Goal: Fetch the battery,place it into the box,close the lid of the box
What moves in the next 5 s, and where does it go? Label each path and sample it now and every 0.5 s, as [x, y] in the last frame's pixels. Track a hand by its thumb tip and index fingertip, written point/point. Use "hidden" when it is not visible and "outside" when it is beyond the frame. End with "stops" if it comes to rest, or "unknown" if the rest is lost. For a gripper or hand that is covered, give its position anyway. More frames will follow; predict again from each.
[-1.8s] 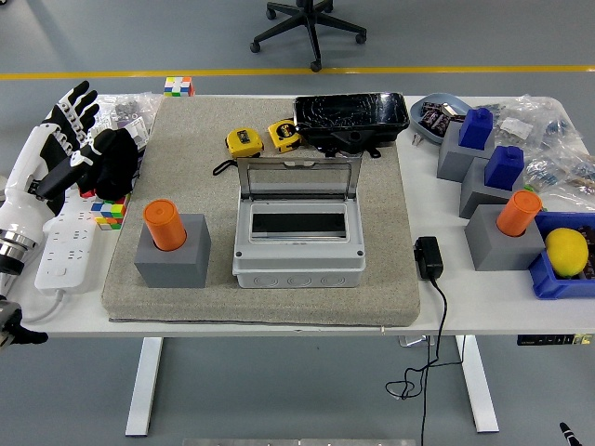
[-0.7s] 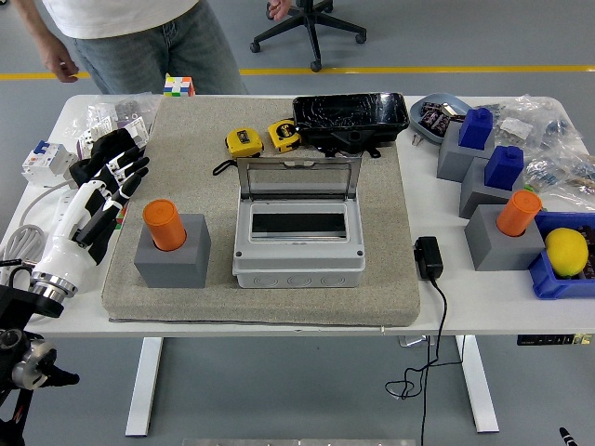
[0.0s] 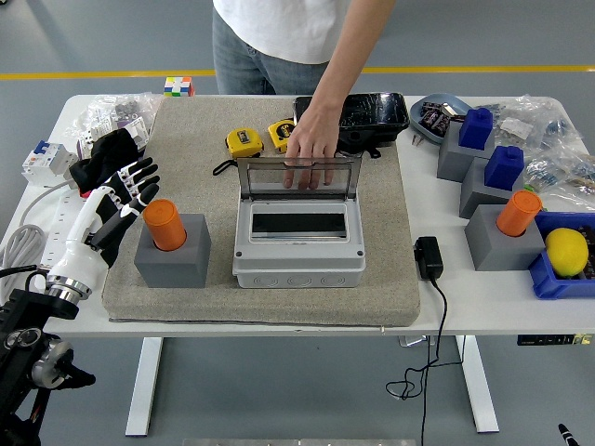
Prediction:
left robot hand: [156, 187]/[151, 160] [171, 187]/[165, 158] [190, 200]/[174, 160] [202, 214]/[182, 167] [207, 220]/[188, 173] [209, 216]/[190, 171] [211, 220]/[192, 174] [211, 225]/[192, 181] [210, 225]/[192, 190] [210, 223]/[190, 200] [211, 223]/[188, 205]
human hand on the left: outside [238, 35]/[231, 39] [235, 38]/[230, 42] [232, 40]/[229, 45] [230, 45]/[225, 50] [228, 49]/[223, 55] stops
human hand on the right: [290, 151]/[287, 186] [285, 143]/[287, 187] [285, 138]/[287, 187] stops

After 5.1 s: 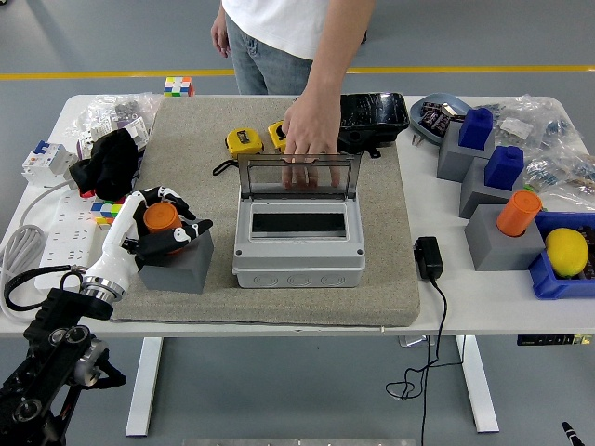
orange cylindrical battery: [165, 228] [163, 230] [158, 230] [153, 224] [144, 188] [172, 158] [264, 181] [307, 209] [329, 221] [317, 212] [310, 213]
left robot hand: [211, 223]/[188, 206] [211, 224]/[180, 212] [207, 220]/[176, 210] [204, 208]/[170, 200] [203, 176]/[166, 167] [240, 162]/[198, 140] [324, 208]/[296, 169] [359, 239]/[341, 194] [375, 250]/[362, 204] [366, 237]/[347, 196] [364, 232]/[338, 194]
right robot hand: [564, 424]/[589, 444] [565, 425]/[589, 444] [566, 425]/[589, 444] [566, 423]/[590, 444] [568, 421]/[591, 444] [570, 419]/[593, 444] [572, 417]/[593, 444] [573, 413]/[593, 444] stops

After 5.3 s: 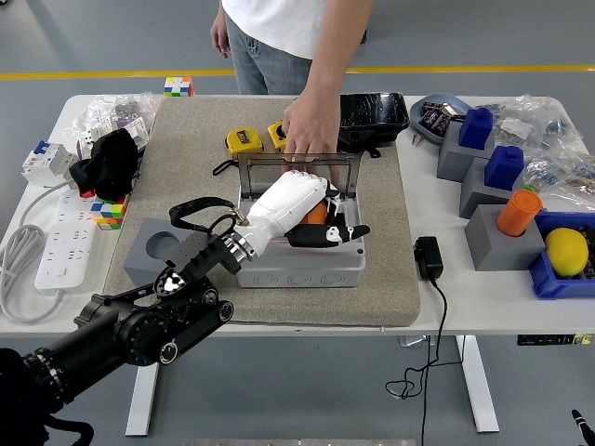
orange cylindrical battery: [310, 214] [310, 214] [299, 223] hidden [288, 231] stops
transparent box lid: [299, 176] [299, 176] [299, 176] [299, 176] [299, 176] [299, 176] [299, 176] [299, 176] [299, 176] [299, 182] [299, 194]
left robot hand: [368, 230]/[338, 193] [369, 229]/[340, 193] [369, 232]/[351, 201] [389, 249]/[385, 210] [432, 275]/[440, 259] [406, 175]/[407, 148] [360, 119]/[347, 73] [318, 169]/[293, 117] [306, 194]/[279, 151] [324, 213]/[301, 167] [338, 239]/[319, 189]

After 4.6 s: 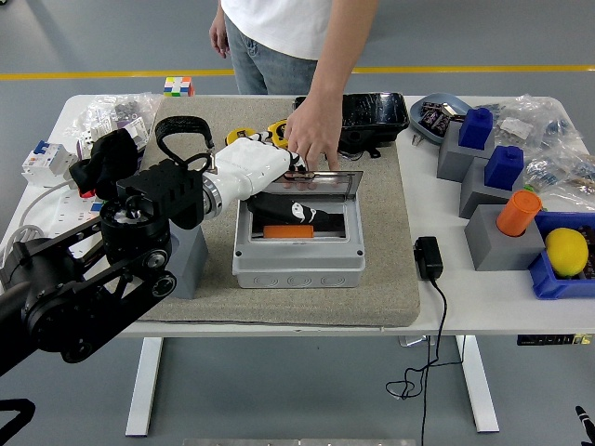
transparent box lid: [299, 184] [299, 197] [298, 218] stops
left robot hand: [328, 217]/[306, 170] [340, 244]/[323, 193] [345, 272]/[328, 221] [354, 211]/[352, 173] [269, 81]/[315, 68] [85, 28]/[133, 4] [0, 42]/[2, 2] [0, 98]/[43, 21] [45, 85]/[63, 52] [72, 77]/[75, 70] [72, 77]/[76, 70]
human hand on the right: [286, 138]/[287, 186] [286, 139]/[287, 185] [285, 140]/[286, 184] [224, 118]/[253, 129] outside outside outside outside outside outside outside

